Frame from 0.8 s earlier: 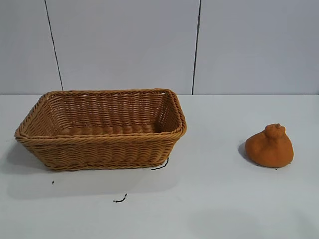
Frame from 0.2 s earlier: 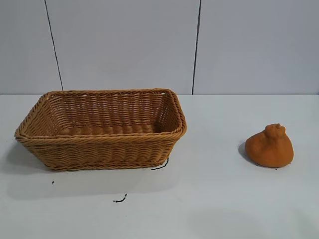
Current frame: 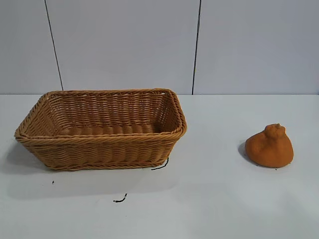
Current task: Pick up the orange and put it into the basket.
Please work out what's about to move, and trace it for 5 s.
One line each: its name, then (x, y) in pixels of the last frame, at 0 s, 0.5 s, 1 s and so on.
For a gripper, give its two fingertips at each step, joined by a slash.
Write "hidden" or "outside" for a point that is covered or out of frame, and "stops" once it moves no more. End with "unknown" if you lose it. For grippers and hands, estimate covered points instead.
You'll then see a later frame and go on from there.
orange: (270, 147) (270, 147) (270, 147) (270, 147) (270, 145) (274, 112) (274, 62) (225, 51) (136, 75) (131, 111) (129, 130)
gripper: outside outside (280, 100)/(318, 98) (259, 139)/(304, 138) (265, 145)/(294, 140) (273, 116)/(293, 107) (272, 64)/(293, 54) (222, 54)/(244, 43) (135, 80)/(153, 70) (121, 108)/(149, 99) (111, 106)/(148, 98)

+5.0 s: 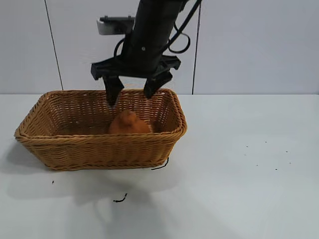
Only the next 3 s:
gripper: (111, 106)/(148, 98) (194, 80)/(230, 76) (253, 64)/(290, 63) (290, 64)/(313, 64) outside outside outside

